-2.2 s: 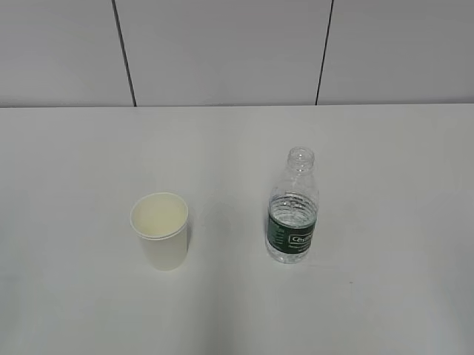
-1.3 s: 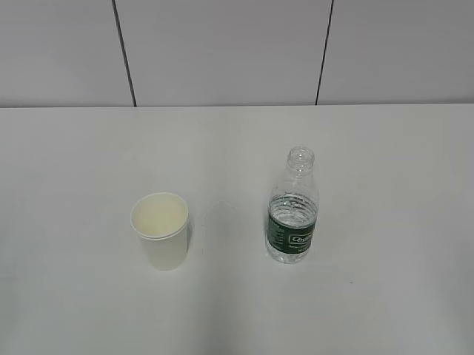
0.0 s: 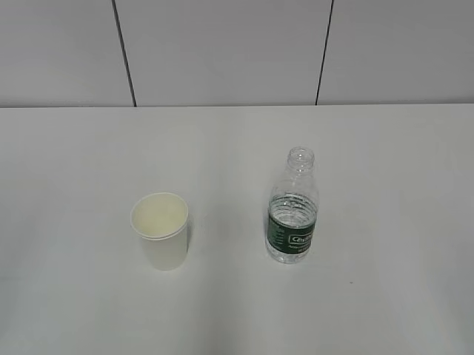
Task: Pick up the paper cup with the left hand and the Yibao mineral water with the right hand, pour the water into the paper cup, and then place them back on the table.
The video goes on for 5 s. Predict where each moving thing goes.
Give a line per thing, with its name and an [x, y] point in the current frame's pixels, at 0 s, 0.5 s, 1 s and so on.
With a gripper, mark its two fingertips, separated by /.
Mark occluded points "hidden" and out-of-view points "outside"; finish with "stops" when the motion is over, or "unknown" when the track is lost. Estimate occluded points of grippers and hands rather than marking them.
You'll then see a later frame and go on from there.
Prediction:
robot's left gripper: outside outside outside [33, 137]/[68, 148] [84, 198]/[110, 217] [117, 216]/[136, 239] [119, 243]/[138, 276] [127, 225]/[146, 258] [156, 226]/[175, 259] [153, 226]/[173, 256] [158, 227]/[179, 255]

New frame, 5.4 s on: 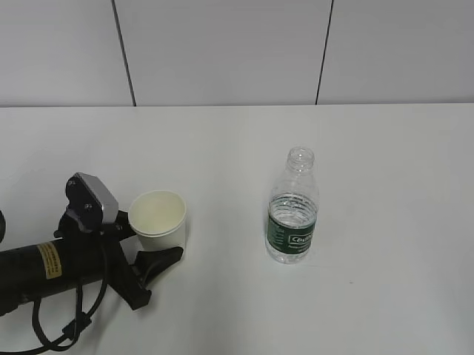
white paper cup: [159, 228] [164, 224] [175, 226] [181, 245] [189, 265] [207, 283] [207, 283] [207, 280] [208, 277] [208, 276] [208, 272]
robot's left gripper: [158, 227]/[177, 252] [162, 222]/[179, 247] [182, 234]/[193, 264] [189, 241]/[195, 277] [194, 256]/[197, 296] [215, 279]/[217, 324] [215, 278]/[217, 323] [215, 275]/[218, 319] [216, 273]/[219, 317] stops
robot's right gripper: outside outside outside outside outside outside outside outside outside [427, 197]/[473, 174] [366, 213]/[401, 190]

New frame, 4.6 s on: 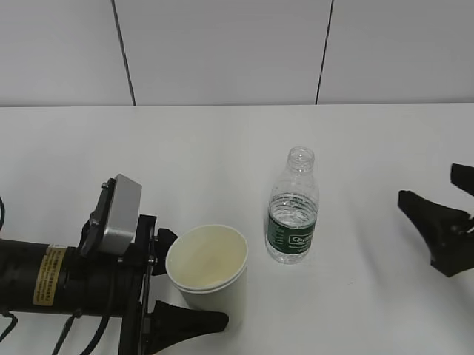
white paper cup: [208, 276] [208, 270] [208, 262] [207, 256] [206, 253] [206, 249] [205, 246] [205, 249] [206, 258] [206, 264] [204, 252]
clear water bottle with green label: [293, 210] [293, 210] [293, 210] [293, 209] [293, 208] [294, 206] [295, 204] [297, 197] [301, 184] [297, 177] [282, 173]
robot's left gripper: [217, 271]/[220, 315] [217, 268]/[221, 311] [216, 257]/[222, 297] [215, 252]/[222, 290] [214, 247]/[222, 284] [214, 247]/[222, 284] [213, 243]/[222, 279] [213, 246]/[222, 282] [213, 258]/[220, 298] [210, 262]/[216, 302] [206, 249]/[215, 285]
robot's right gripper: [406, 198]/[450, 175] [356, 219]/[388, 194] [327, 231]/[351, 201] [311, 241]/[331, 211] [294, 240]/[312, 212] [278, 223]/[296, 195] [279, 224]/[294, 199] [280, 223]/[293, 201] [287, 214]/[299, 188] [286, 207]/[297, 179] [275, 198]/[284, 169]

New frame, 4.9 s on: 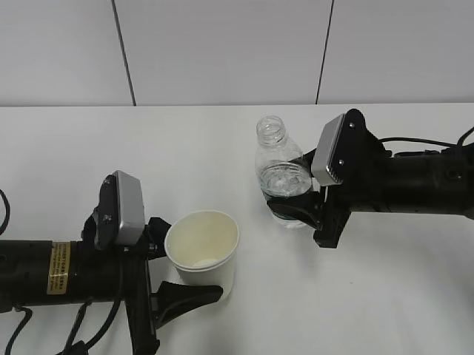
white paper cup: [203, 255] [208, 234] [216, 243] [225, 245] [225, 242] [225, 242] [224, 240] [221, 234] [224, 235] [232, 244] [233, 243]
clear water bottle with green label: [284, 175] [276, 165] [276, 165] [278, 179] [276, 173] [269, 180] [267, 176] [267, 168] [270, 172] [272, 174] [276, 177]
robot's left gripper: [207, 252]/[215, 288] [212, 229]/[222, 264] [217, 241]/[228, 274] [224, 241]/[235, 274] [224, 239]/[235, 271] [224, 239]/[235, 271] [224, 239]/[235, 271] [220, 231]/[233, 261] [223, 232]/[236, 263] [231, 241]/[244, 273] [232, 240]/[244, 271]
robot's right gripper: [274, 201]/[284, 172] [270, 189]/[278, 159] [272, 189]/[279, 159] [278, 201]/[282, 170] [279, 195]/[280, 163] [276, 199]/[272, 166] [277, 190]/[270, 158] [277, 183]/[268, 151] [281, 185]/[269, 154] [282, 186]/[270, 156] [288, 186]/[274, 157]

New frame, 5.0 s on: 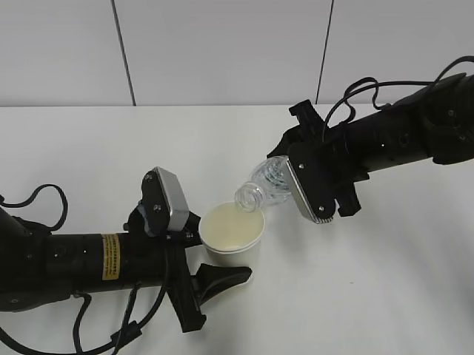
white paper cup: [233, 243] [234, 243] [234, 244] [233, 243] [233, 243] [233, 243] [233, 243] [233, 242] [233, 241] [240, 240] [245, 238]
clear water bottle with green label: [276, 177] [278, 175] [273, 176] [273, 165] [272, 155] [267, 147] [263, 149] [269, 153] [274, 150] [277, 150] [279, 151]
robot's left gripper: [232, 240]/[244, 271] [233, 240]/[246, 271] [234, 241]/[246, 272] [233, 242]/[245, 273] [232, 242]/[244, 272] [232, 241]/[244, 271] [232, 241]/[244, 271] [232, 240]/[244, 270] [233, 239]/[245, 268] [244, 236]/[256, 265] [247, 234]/[259, 262]
robot's right gripper: [288, 186]/[274, 157] [292, 184]/[277, 156] [286, 184]/[270, 157] [287, 173]/[272, 144] [290, 168]/[275, 139] [277, 164]/[276, 134] [275, 172]/[273, 142] [282, 168]/[275, 138] [290, 157]/[278, 129] [293, 155]/[280, 128] [296, 153]/[281, 127]

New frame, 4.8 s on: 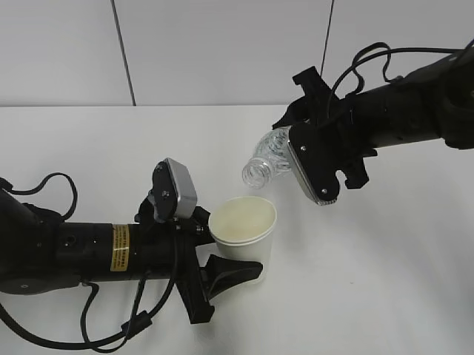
white paper cup: [243, 239] [246, 237] [263, 254] [262, 253] [261, 251] [261, 251] [262, 252] stops
clear water bottle with green label: [278, 149] [281, 152] [281, 154] [284, 154] [286, 154] [288, 154] stops
robot's left gripper: [244, 238]/[255, 267] [247, 237]/[259, 264] [261, 253]/[272, 284] [262, 249]/[274, 279] [259, 251]/[272, 279] [259, 252]/[271, 281] [262, 253]/[273, 282] stops
robot's right gripper: [295, 153]/[281, 127] [297, 152]/[281, 127] [298, 151]/[281, 127] [298, 150]/[280, 128] [299, 150]/[280, 128] [299, 150]/[280, 128] [302, 148]/[283, 126] stops

